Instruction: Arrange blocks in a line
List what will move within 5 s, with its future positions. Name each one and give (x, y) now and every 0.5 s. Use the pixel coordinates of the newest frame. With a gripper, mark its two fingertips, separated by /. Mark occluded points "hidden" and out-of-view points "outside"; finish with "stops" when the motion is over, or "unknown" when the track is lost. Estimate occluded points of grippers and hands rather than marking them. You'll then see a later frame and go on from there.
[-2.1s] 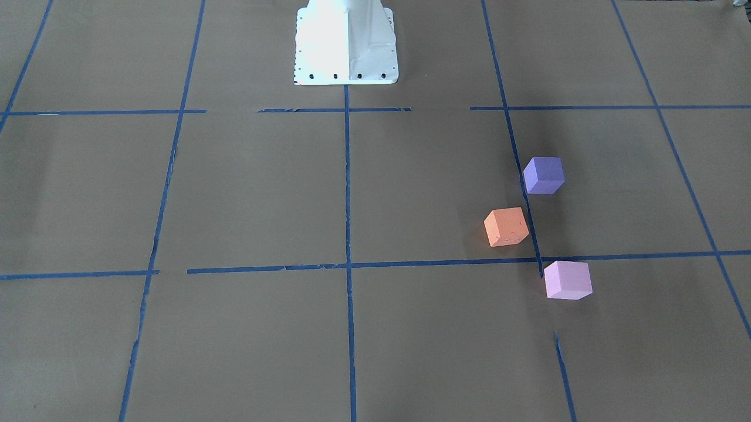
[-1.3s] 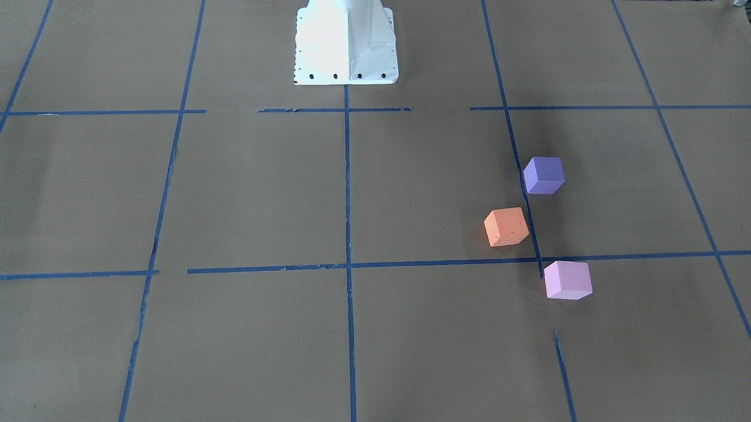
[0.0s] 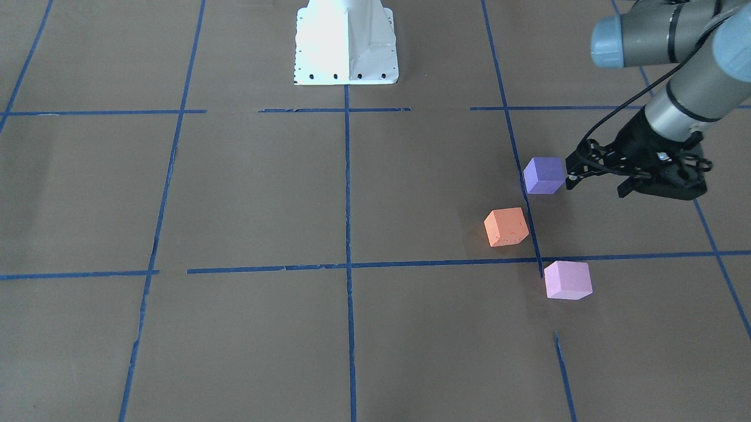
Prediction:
robot's left gripper: (616, 194)/(568, 187) (570, 211)/(524, 206) (556, 210)/(513, 211) (537, 211)/(497, 214) (526, 212)/(488, 215) (521, 215)/(484, 219) (517, 222)/(480, 225) (520, 226)/(484, 229) (522, 228)/(487, 231) (515, 230)/(491, 232) (524, 219)/(500, 222)

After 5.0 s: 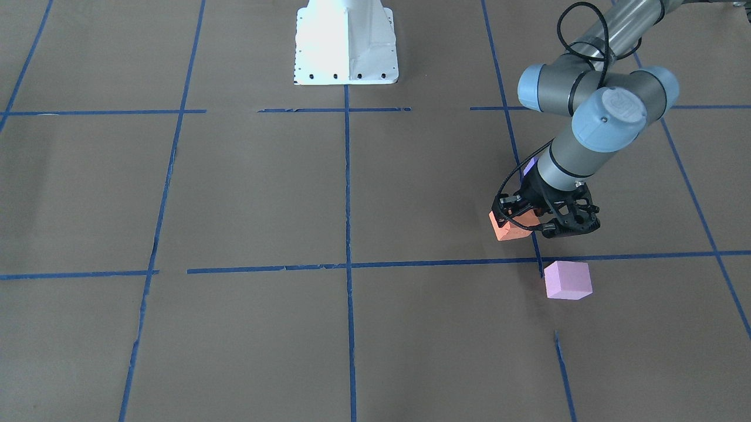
orange block: (514, 220) (553, 210) (592, 200) (605, 205) (593, 210) (571, 211) (557, 213) (559, 217) (558, 221) stops
robot's left gripper: (523, 222)/(499, 224) (551, 197)/(523, 200) (607, 200)/(576, 201) (619, 207)/(588, 206) (613, 221)/(585, 223) (575, 216)/(550, 218) (567, 216)/(542, 217) (571, 219)/(546, 220) (571, 224)/(547, 225) stops

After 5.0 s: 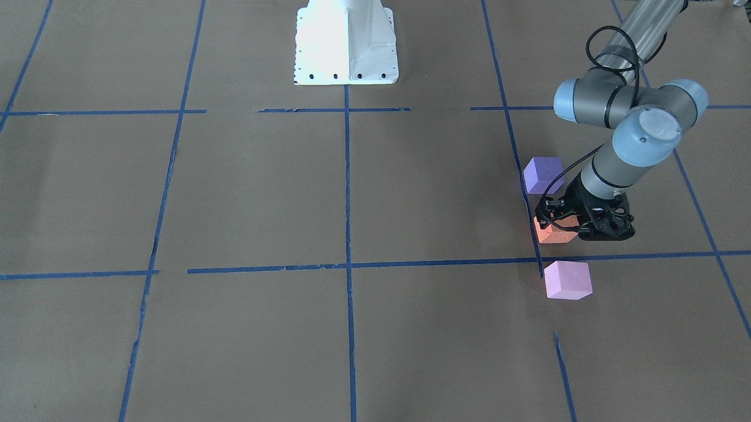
robot's left gripper: (571, 226)/(542, 227) (577, 225)/(537, 224) (577, 217)/(536, 216) (627, 209)/(579, 206) outside/(739, 191) outside outside outside outside outside outside

